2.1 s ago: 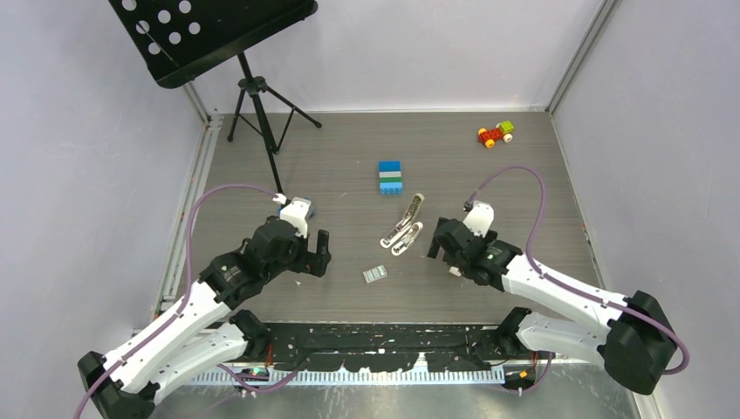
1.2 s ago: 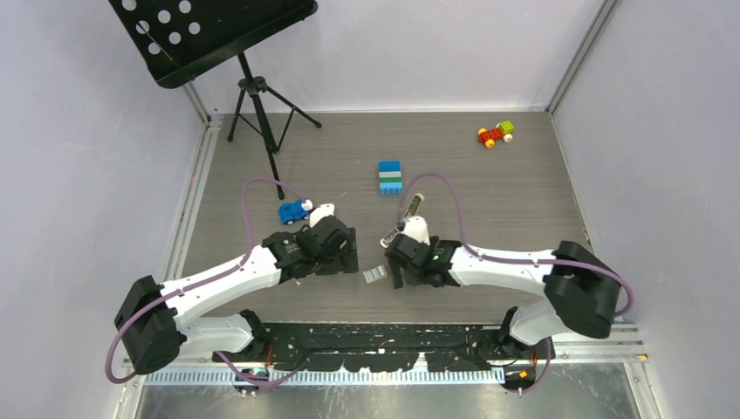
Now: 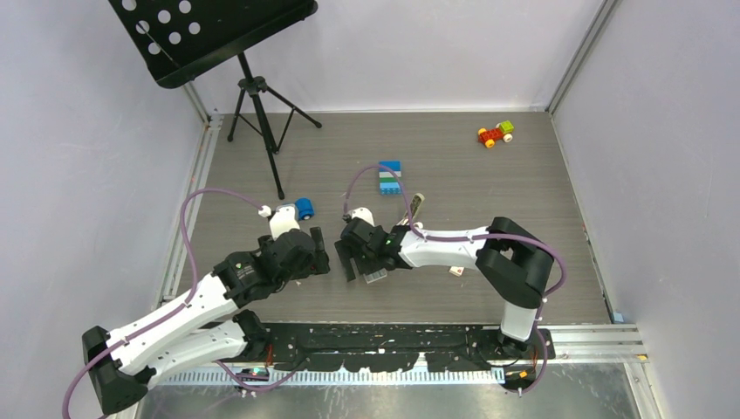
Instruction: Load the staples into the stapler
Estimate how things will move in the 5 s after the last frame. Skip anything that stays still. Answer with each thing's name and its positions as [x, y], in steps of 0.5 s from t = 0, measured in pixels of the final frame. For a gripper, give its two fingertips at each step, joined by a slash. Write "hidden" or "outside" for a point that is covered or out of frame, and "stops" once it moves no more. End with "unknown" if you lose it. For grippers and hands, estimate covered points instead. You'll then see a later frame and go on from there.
robot's left gripper: [292, 262]/[326, 257] [295, 264]/[329, 259] [309, 267]/[342, 265] [338, 268]/[366, 273] [362, 273]/[374, 277] stops
robot's right gripper: [348, 273]/[374, 263] [351, 277]/[378, 269] [371, 253]/[401, 245] [438, 224]/[473, 225] [486, 219]/[523, 226] [500, 219]/[537, 228] stops

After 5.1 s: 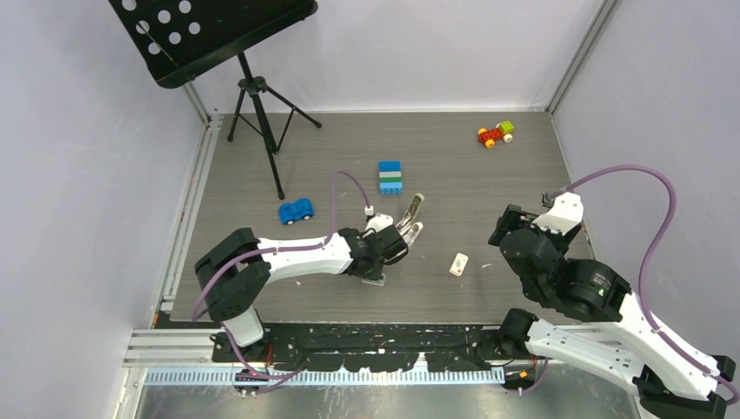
robot's left gripper: [367, 271]/[372, 273] [367, 273]/[372, 275] [367, 273]/[371, 274] [369, 266]/[373, 267] [384, 246]/[388, 248] [396, 228]/[399, 231] stops

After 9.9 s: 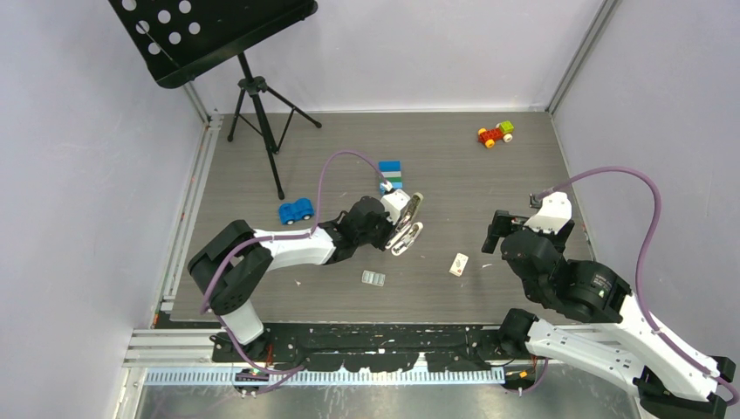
robot's left gripper: [391, 230]/[394, 232] [391, 230]/[394, 233] [391, 231]/[394, 233] [391, 231]/[394, 233] [390, 233]/[393, 235] [384, 229]/[397, 241] [371, 230]/[391, 247] [369, 239]/[385, 255] [377, 239]/[387, 248] stops
robot's right gripper: [490, 226]/[531, 232] [490, 227]/[531, 232] [489, 227]/[531, 232] [488, 227]/[529, 232] [487, 228]/[528, 232] [483, 228]/[524, 232] [445, 228]/[484, 227] [422, 206]/[454, 209] [417, 192]/[439, 197] [413, 194]/[428, 197] [414, 197]/[422, 199]

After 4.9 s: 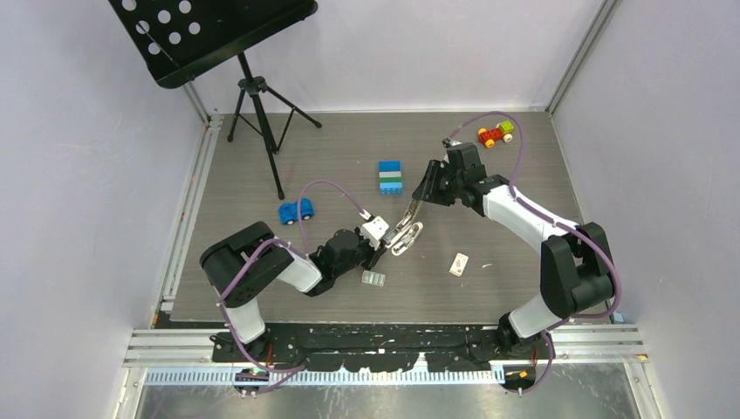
robot's left gripper: [381, 241]/[386, 246] [381, 241]/[386, 246] [382, 241]/[387, 245] [382, 241]/[387, 245] [378, 237]/[388, 246] [375, 215]/[399, 232] [375, 224]/[393, 238] [380, 227]/[393, 237] stops
robot's right gripper: [414, 197]/[423, 199] [406, 203]/[414, 204] [398, 221]/[405, 221] [401, 244]/[407, 244] [405, 221]/[417, 221] [431, 220]/[459, 221] [479, 219]/[516, 224] [501, 223]/[541, 230] stops

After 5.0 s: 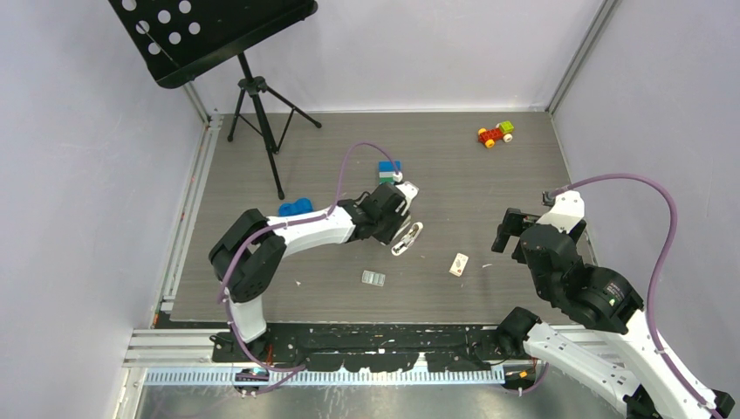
beige-green stapler: [395, 228] [363, 217] [361, 216] hidden [361, 216] stops
robot's left gripper: [383, 229]/[391, 234] [354, 219]/[362, 224] [338, 217]/[364, 226] [350, 249]/[375, 258] [362, 267]/[378, 273] [364, 270]/[378, 275] stops

